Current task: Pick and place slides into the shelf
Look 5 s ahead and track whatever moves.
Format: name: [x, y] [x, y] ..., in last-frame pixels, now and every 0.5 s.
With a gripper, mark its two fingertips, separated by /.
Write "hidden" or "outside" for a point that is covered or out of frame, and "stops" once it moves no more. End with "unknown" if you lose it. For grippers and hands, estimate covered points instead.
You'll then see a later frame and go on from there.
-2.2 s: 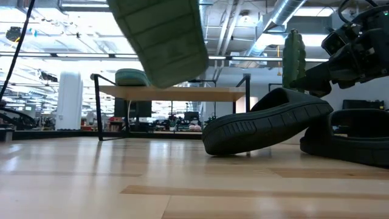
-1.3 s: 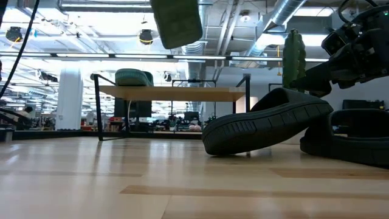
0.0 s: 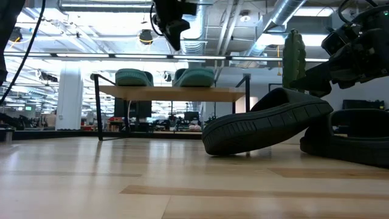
robot's left gripper: [178, 51]/[178, 52] [179, 52]/[180, 52] [213, 28]/[215, 26] [205, 20]/[208, 19] [208, 31]/[210, 29] [229, 45]/[230, 43] [218, 59]/[219, 57] [194, 55]/[197, 54] [191, 39]/[194, 38] [180, 57]/[183, 56] [186, 58]/[190, 57]

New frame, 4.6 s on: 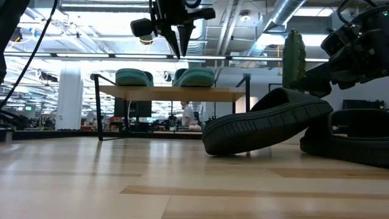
robot's left gripper: [180, 59]/[183, 58] [186, 58]/[189, 57] [189, 58]/[193, 57] [185, 54]/[188, 54] [178, 67]/[181, 67] [177, 73]/[178, 73] [176, 75]/[179, 75] [177, 75]/[179, 75] [175, 77]/[177, 77] [174, 77]/[176, 77] [172, 78]/[174, 78]

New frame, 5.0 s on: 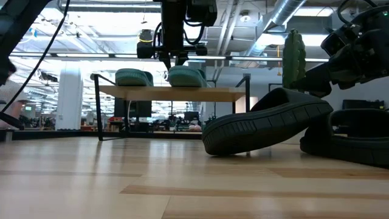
green slide sandal: [187, 77] [185, 77] [179, 77] [183, 78] [185, 79] [185, 79] [185, 79] [184, 79] [182, 79] [178, 78] [176, 78]
robot's left gripper: [172, 78]/[174, 78] [171, 79]/[173, 79] [164, 80]/[164, 80] [162, 79]/[162, 79] [178, 68]/[178, 68] [199, 65]/[199, 65] [215, 80]/[215, 80] [212, 84]/[212, 84] [205, 87]/[205, 87] [196, 83]/[196, 83] [175, 79]/[175, 79]

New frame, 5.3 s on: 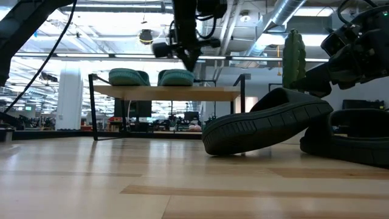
green slide sandal: [176, 78] [176, 78] [173, 78] [156, 77] [145, 77] stops
green slide sandal: [129, 77] [129, 77] [127, 77] [113, 77] [113, 77] [113, 77] [112, 77] [108, 77] stops
wooden shelf with black frame: [167, 99] [167, 99] [165, 99] [151, 99] stops
robot's left gripper: [190, 76]/[190, 76] [197, 80]/[197, 80] [191, 85]/[191, 85] [171, 85]/[171, 85] [162, 79]/[162, 79] [178, 76]/[178, 76] [165, 80]/[165, 80] [164, 77]/[164, 77] [190, 32]/[190, 32] [199, 15]/[199, 15] [210, 19]/[210, 19]

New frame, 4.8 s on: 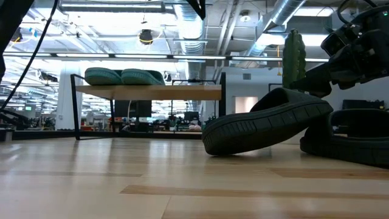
robot's left gripper: [203, 19]/[203, 19] [232, 7]/[232, 7] outside outside outside outside [98, 18]/[98, 18] [108, 55]/[108, 55] [104, 73]/[104, 73] [91, 102]/[91, 102] [101, 82]/[101, 82]
robot's right gripper: [305, 76]/[292, 85] [305, 76]/[292, 85] [303, 81]/[290, 82] [320, 32]/[298, 47] outside/[322, 4] outside [329, 2]/[305, 25] [292, 32]/[289, 48] [289, 41]/[288, 56] [294, 40]/[291, 51] [301, 67]/[300, 74]

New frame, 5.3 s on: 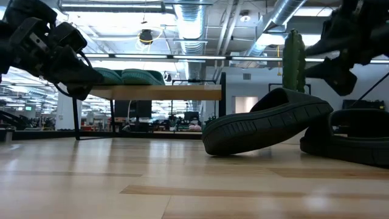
black slide sandal: [266, 122] [266, 122] [266, 122] [266, 122] [266, 122] [267, 118] [282, 106] [307, 102] [311, 90] [267, 40] [221, 1]
robot's left gripper: [103, 78]/[103, 78] [99, 89]/[99, 89] [101, 88]/[101, 88] [101, 88]/[101, 88] [101, 88]/[101, 88] [101, 89]/[101, 89] [101, 89]/[101, 89] [101, 89]/[101, 89] stops
robot's right gripper: [302, 55]/[300, 74] [309, 54]/[306, 78] [302, 59]/[303, 78] [308, 92]/[314, 101] [312, 100]/[319, 108] [312, 111]/[319, 119] [306, 130]/[313, 134] [302, 127]/[303, 127] [270, 74]/[270, 74] [240, 24]/[240, 24] [217, 13]/[217, 13]

